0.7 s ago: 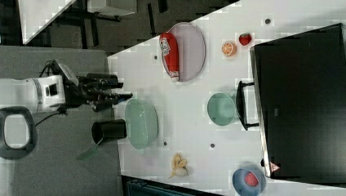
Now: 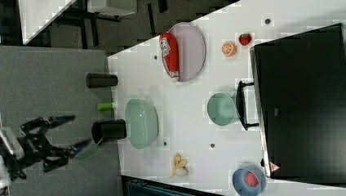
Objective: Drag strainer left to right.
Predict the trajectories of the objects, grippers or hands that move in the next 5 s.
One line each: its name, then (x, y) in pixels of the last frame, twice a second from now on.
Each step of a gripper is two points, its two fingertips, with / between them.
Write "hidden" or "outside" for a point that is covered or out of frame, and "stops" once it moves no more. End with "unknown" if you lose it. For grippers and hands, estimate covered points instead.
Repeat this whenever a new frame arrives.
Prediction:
green oval strainer: (142, 123) (142, 123) (142, 123) (142, 123) (142, 123) (143, 123) (144, 123) (153, 119) (163, 117) (174, 115) (185, 114)
black robot gripper: (75, 117)/(91, 140) (96, 123)/(103, 143) (113, 122)/(116, 141) (127, 117)/(129, 136) (134, 115)/(136, 136) (141, 114)/(142, 135) (148, 112)/(149, 134) (157, 106)/(158, 130) (168, 102)/(169, 127) (180, 100)/(181, 125) (192, 97)/(193, 123)

